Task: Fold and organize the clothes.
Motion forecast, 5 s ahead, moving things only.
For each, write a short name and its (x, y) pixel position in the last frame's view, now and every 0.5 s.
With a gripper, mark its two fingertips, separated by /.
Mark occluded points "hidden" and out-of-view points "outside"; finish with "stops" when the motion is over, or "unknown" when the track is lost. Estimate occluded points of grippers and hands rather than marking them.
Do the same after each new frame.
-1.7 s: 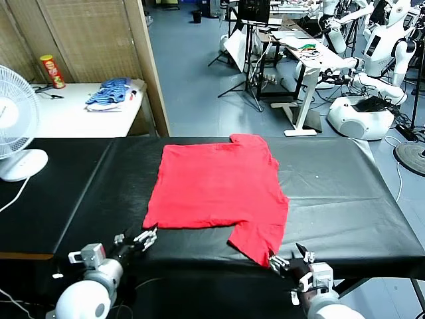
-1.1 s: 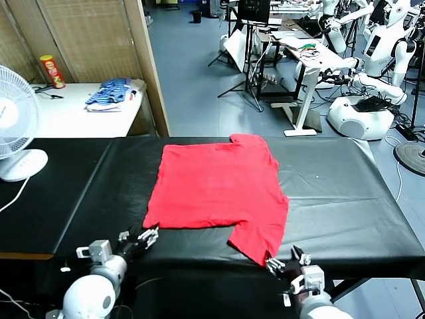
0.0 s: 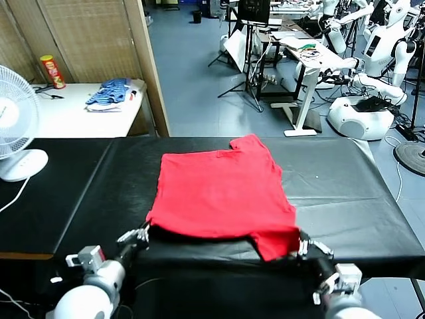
red T-shirt: (224, 196) (222, 190) (220, 184) (219, 179) (220, 183) (219, 199) (219, 205) stops
robot's left gripper: (153, 217)/(155, 217) (153, 192)/(155, 192) (150, 191)/(155, 190) (142, 208)/(164, 205) (151, 211)/(155, 210) (142, 227)/(144, 227) (121, 233)/(147, 233) (131, 183)/(155, 181) (145, 169)/(166, 167) (153, 170)/(172, 168) (166, 172)/(168, 172)
robot's right gripper: (295, 201)/(293, 201) (277, 182)/(275, 182) (287, 189)/(267, 194) (286, 208)/(273, 212) (287, 221)/(285, 222) (292, 243)/(283, 245) (308, 211)/(280, 216) (297, 158)/(274, 161) (277, 155)/(256, 158) (268, 160)/(251, 162) (261, 156)/(260, 157)

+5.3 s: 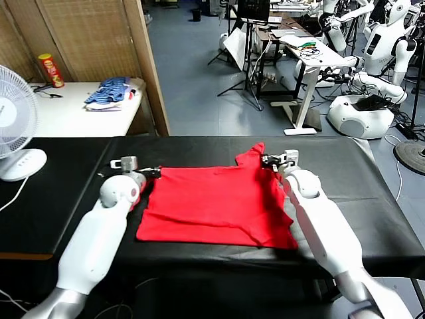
red T-shirt: (219, 204) (216, 207) (216, 216) (216, 219) (216, 218) (214, 217) (213, 215) (210, 214) (205, 214) (201, 213) (159, 208)
robot's left gripper: (161, 167)/(163, 167) (146, 172)/(148, 172) (143, 193)/(145, 193) (139, 210)/(150, 211) (138, 200)/(162, 198) (149, 204)/(160, 202) (151, 192)/(153, 192) (136, 196)/(158, 193) (143, 212)/(161, 208) (139, 205)/(141, 205) (98, 188)/(101, 188)
robot's right gripper: (266, 151)/(264, 151) (278, 173)/(276, 173) (274, 202)/(273, 203) (290, 200)/(274, 204) (293, 186)/(269, 189) (279, 193)/(276, 193) (279, 192)/(270, 192) (292, 190)/(267, 192) (294, 182)/(268, 185) stops

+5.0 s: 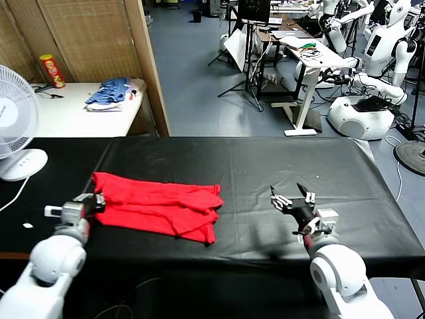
red T-shirt: (159, 208) (185, 207) (188, 210) (188, 211) (188, 211) (188, 211) (186, 211) (178, 210) (171, 209) (110, 201) (120, 203)
robot's left gripper: (98, 188)/(101, 188) (184, 195)/(186, 195) (204, 202)/(207, 202) (187, 198)/(209, 196) (147, 201)/(171, 199) (144, 203)/(168, 201) (150, 201)/(171, 195) (155, 204)/(167, 197) (154, 200)/(156, 200) (87, 186)/(89, 187) (123, 190)/(125, 191)
robot's right gripper: (296, 185)/(269, 187) (304, 188)/(277, 190) (301, 189)/(274, 191) (261, 190)/(237, 198) (220, 188)/(199, 200) (231, 178)/(210, 188) (243, 179)/(220, 187) (251, 182)/(226, 189) (268, 185)/(242, 192) (282, 192)/(255, 198) (282, 195)/(255, 201)

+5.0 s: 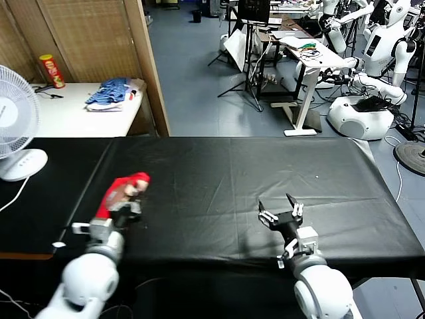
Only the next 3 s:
red T-shirt: (120, 203) (173, 208) (176, 209) (182, 207) (197, 205) stops
robot's left gripper: (123, 190)/(125, 191) (196, 194)/(200, 194) (178, 184)/(201, 186) (154, 187)/(179, 188) (138, 197)/(165, 199) (132, 225)/(160, 227) (123, 250)/(152, 251)
robot's right gripper: (282, 195)/(255, 201) (269, 202)/(244, 211) (226, 213)/(204, 219) (213, 209)/(210, 210) (253, 192)/(235, 204) (290, 220)/(261, 227) (302, 273)/(271, 277)

